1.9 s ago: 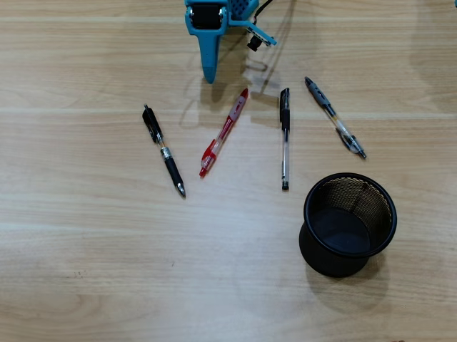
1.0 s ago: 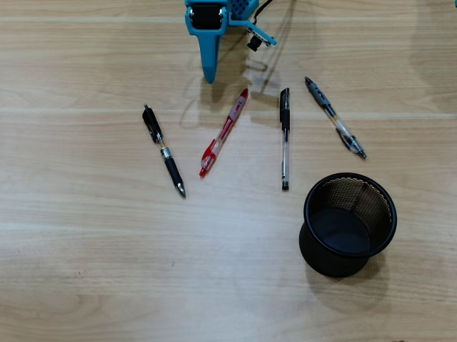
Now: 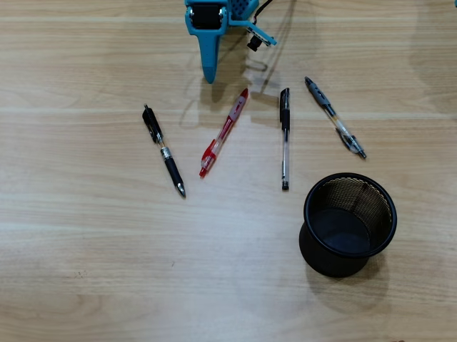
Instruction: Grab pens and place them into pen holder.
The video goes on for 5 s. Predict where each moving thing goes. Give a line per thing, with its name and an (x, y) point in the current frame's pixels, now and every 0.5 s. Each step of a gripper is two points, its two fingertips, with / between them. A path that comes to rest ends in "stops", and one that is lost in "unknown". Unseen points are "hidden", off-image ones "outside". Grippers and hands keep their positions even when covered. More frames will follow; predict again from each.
blue robot gripper: (210, 83)/(211, 81) (211, 76)/(212, 74) (238, 81)/(240, 79) (285, 79)/(288, 77) (346, 67)/(349, 65) (341, 68)/(346, 67) (339, 71)/(345, 69) (342, 74)/(353, 69) (335, 86)/(356, 73) (320, 107)/(352, 86) (319, 121)/(348, 103)

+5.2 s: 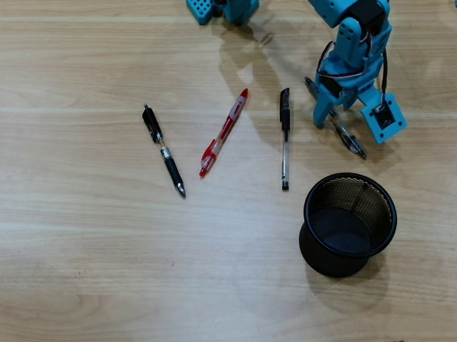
grey-grip clear click pen: (336, 118) (342, 114) (354, 112) (371, 103) (380, 111) (367, 158) (353, 204) (346, 233) stops
blue robot gripper: (318, 127)/(346, 109) (334, 119)/(350, 109) (347, 116)/(355, 110) (360, 108)/(371, 102) (368, 117)/(384, 110) (362, 162)/(384, 152) (356, 207)/(384, 194) (343, 216)/(370, 204) (319, 171)/(336, 164) (294, 125)/(302, 125) (282, 107)/(292, 105)

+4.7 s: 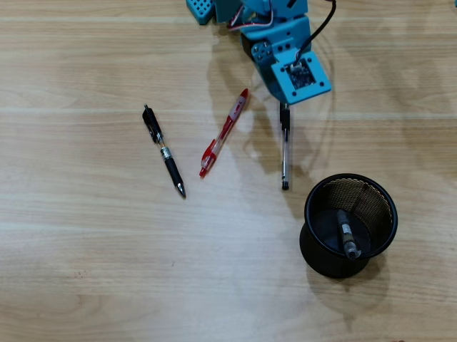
grey-grip clear click pen: (347, 234) (347, 234) (347, 234) (347, 234) (347, 234) (347, 234) (347, 234) (347, 234) (347, 234) (338, 232) (336, 231)
clear pen with black cap: (285, 138) (285, 138) (285, 138) (285, 138) (298, 139) (294, 135) (303, 93) (364, 121) (386, 176) (360, 227) (353, 237)
blue robot gripper: (283, 103)/(289, 101) (281, 110)/(294, 108) (268, 128)/(298, 121) (275, 145)/(300, 135) (291, 143)/(301, 139) (287, 140)/(298, 135) (293, 97)/(306, 94) (354, 128)/(369, 118) (378, 184)/(392, 175) (363, 206)/(393, 191) (339, 165)/(353, 161)

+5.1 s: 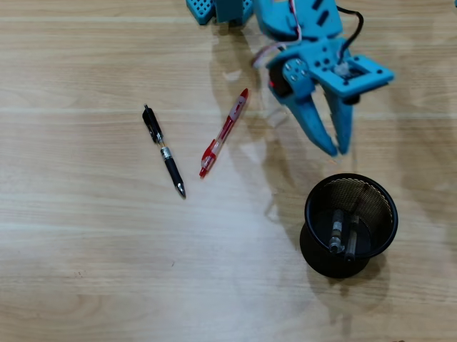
red click pen: (224, 133) (224, 133) (224, 133) (224, 133) (224, 133) (224, 133) (224, 133) hidden (229, 140) (266, 89) (342, 126)
blue robot gripper: (334, 155)/(343, 153) (258, 71)/(265, 71) (243, 64)/(250, 65) (230, 81)/(245, 82) (218, 98)/(240, 99) (205, 115)/(235, 115) (211, 132)/(234, 133) (224, 135)/(234, 136) (222, 138)/(233, 138) (261, 98)/(276, 96) (335, 139)/(352, 133)

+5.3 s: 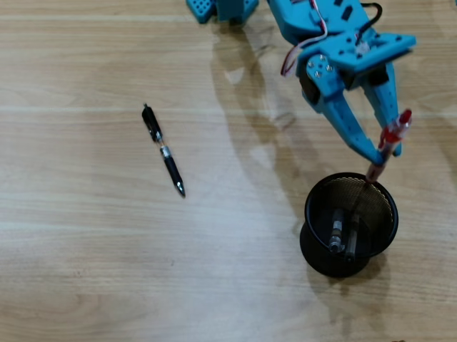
red click pen: (387, 148) (370, 208) (356, 231) stops
blue robot gripper: (380, 163)/(397, 155) (369, 195)/(392, 183) (347, 193)/(365, 186) (290, 173)/(304, 168) (209, 148)/(231, 140) (145, 131)/(172, 120) (146, 146)/(171, 134) (150, 155)/(174, 144) (150, 158)/(174, 145) (151, 161)/(174, 146) (160, 157)/(176, 147)

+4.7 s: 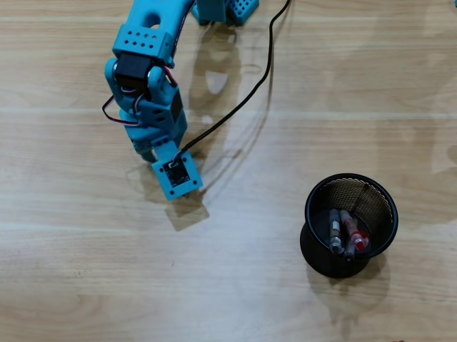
red click pen: (354, 230) (354, 230) (354, 230) (354, 230) (354, 230) (352, 230) (346, 230) stops
black click pen with silver band: (164, 150) hidden (219, 105) (331, 119) (405, 148) (404, 189) (376, 214) (357, 227) (353, 222) stops
blue robot gripper: (151, 162)/(174, 147) (166, 153)/(177, 147) (213, 110)/(228, 104) (323, 128)/(339, 121) (398, 159)/(414, 150) (403, 193)/(424, 181) (387, 205)/(420, 188) (354, 178)/(384, 164) (296, 95)/(301, 94) (228, 58)/(231, 57) (230, 85)/(231, 83)

